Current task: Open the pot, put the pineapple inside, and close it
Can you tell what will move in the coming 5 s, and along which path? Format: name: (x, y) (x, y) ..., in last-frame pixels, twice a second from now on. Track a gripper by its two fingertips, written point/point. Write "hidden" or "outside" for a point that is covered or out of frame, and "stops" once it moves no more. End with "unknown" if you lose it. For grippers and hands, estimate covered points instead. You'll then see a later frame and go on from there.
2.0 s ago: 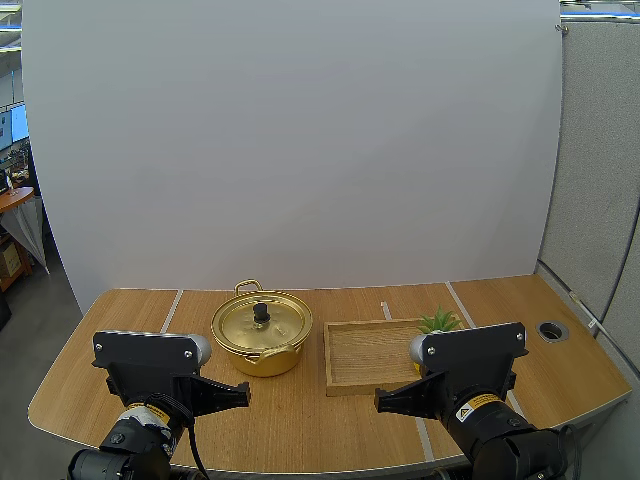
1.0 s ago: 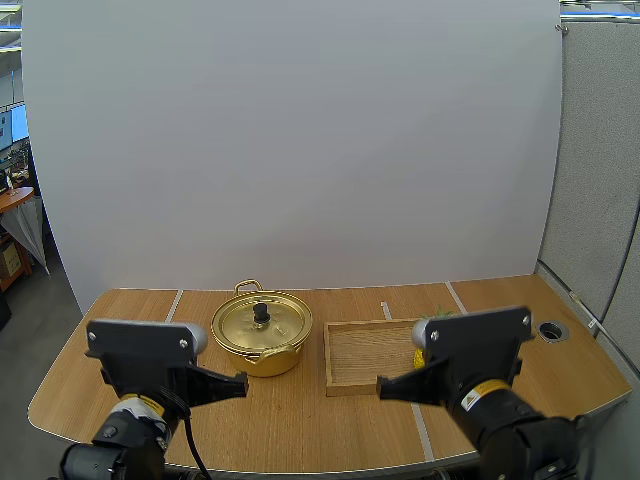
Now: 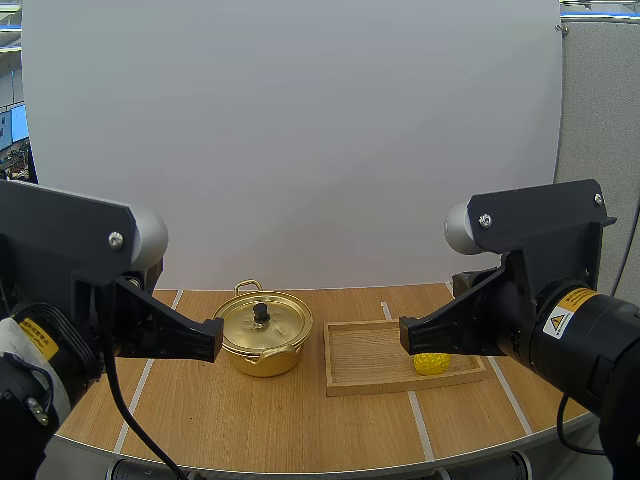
gold pot lid with black knob: (262, 321) (262, 321) (262, 321) (262, 321) (262, 321) (262, 321) (262, 321) (262, 321) (262, 321) (258, 249) (251, 129)
robot's left gripper: (154, 258)/(154, 258) (177, 249)/(177, 249) (204, 237)/(204, 237) (202, 248)/(221, 252) (197, 243)/(243, 264) (256, 246)/(288, 274) (261, 274)/(288, 298) (258, 290)/(284, 314) (258, 296)/(284, 320) (263, 286)/(274, 294) (245, 106)/(260, 115)
robot's right gripper: (458, 287)/(458, 287) (443, 303)/(443, 303) (446, 308)/(446, 308) (427, 314)/(459, 311) (415, 320)/(472, 315) stops

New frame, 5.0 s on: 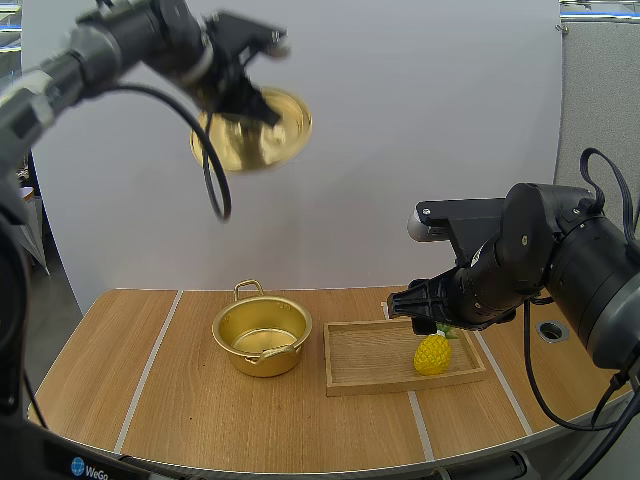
yellow toy pineapple: (434, 346) (434, 346) (434, 346) (434, 346) (434, 346) (434, 346) (434, 346) (434, 346) (419, 325) (383, 273) (307, 262)
robot's left gripper: (245, 106)/(260, 115) outside outside stops
robot's right gripper: (415, 321)/(472, 316) (415, 321)/(472, 316) (414, 321)/(471, 316) (419, 321)/(475, 330) (426, 347)/(474, 359) (420, 318)/(465, 332) (418, 337)/(461, 350) (416, 355)/(457, 366) (418, 355)/(455, 365) (409, 308)/(448, 316) (305, 266)/(347, 258)

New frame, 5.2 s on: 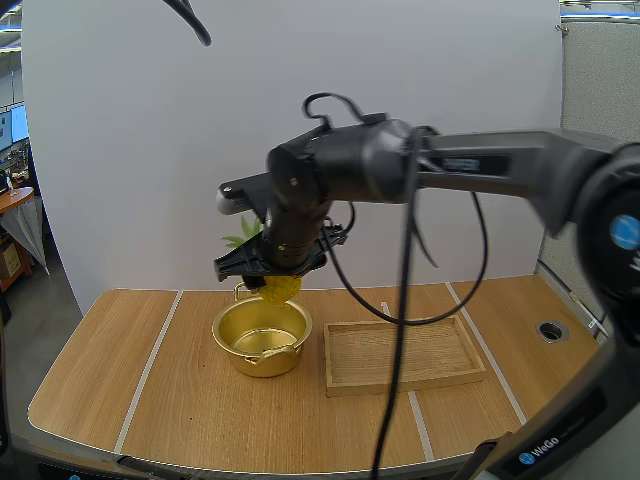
yellow toy pineapple: (267, 269) (259, 297) (265, 314) (268, 321) (267, 330) (266, 335) stops
robot's right gripper: (269, 279)/(311, 267) (244, 312)/(280, 297) (263, 332)/(297, 318) (262, 345)/(296, 331) (256, 351)/(290, 337) (250, 333)/(290, 318) (257, 265)/(305, 252) (281, 223)/(338, 213) (339, 229)/(400, 216) (378, 308)/(427, 293) (397, 357)/(397, 357)

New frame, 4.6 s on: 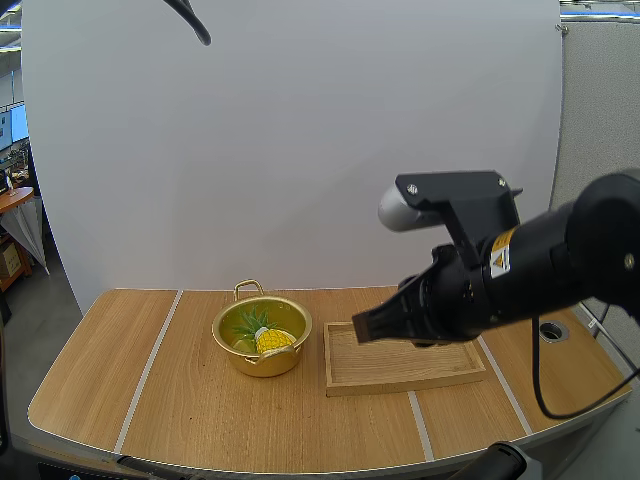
gold pot lid with black knob: hidden hidden hidden hidden hidden (242, 147) (252, 238) (258, 291) (262, 311) (261, 319) (260, 321)
robot's left gripper: outside outside outside outside outside (233, 96)/(249, 106) (250, 237)/(262, 248) (262, 272)/(273, 282) (267, 293)/(277, 302) (268, 301)/(278, 310) (262, 305)/(272, 313)
robot's right gripper: (387, 321)/(403, 317) (401, 356)/(401, 356) (401, 325)/(401, 325) (398, 304)/(398, 304) (405, 300)/(405, 300) (404, 315)/(404, 315) stops

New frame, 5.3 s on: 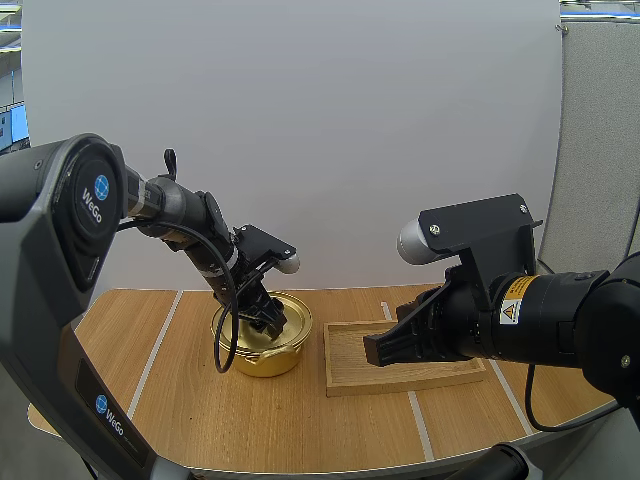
robot's left gripper: (256, 309)/(283, 330) (253, 259)/(282, 284) (225, 179)/(267, 217) (197, 188)/(255, 233) (219, 271)/(229, 278) (226, 314)/(226, 314) (172, 191)/(172, 191) (170, 245)/(170, 245) (165, 254)/(165, 254) (193, 314)/(193, 314) (194, 345)/(194, 345)
robot's right gripper: (404, 316)/(404, 316) (404, 317)/(404, 317) (405, 315)/(405, 315) (419, 310)/(419, 310) (439, 300)/(439, 300) (446, 287)/(446, 287) (445, 246)/(445, 246) (434, 299)/(434, 299) (434, 317)/(434, 317) (434, 345)/(434, 345) (436, 354)/(436, 354)

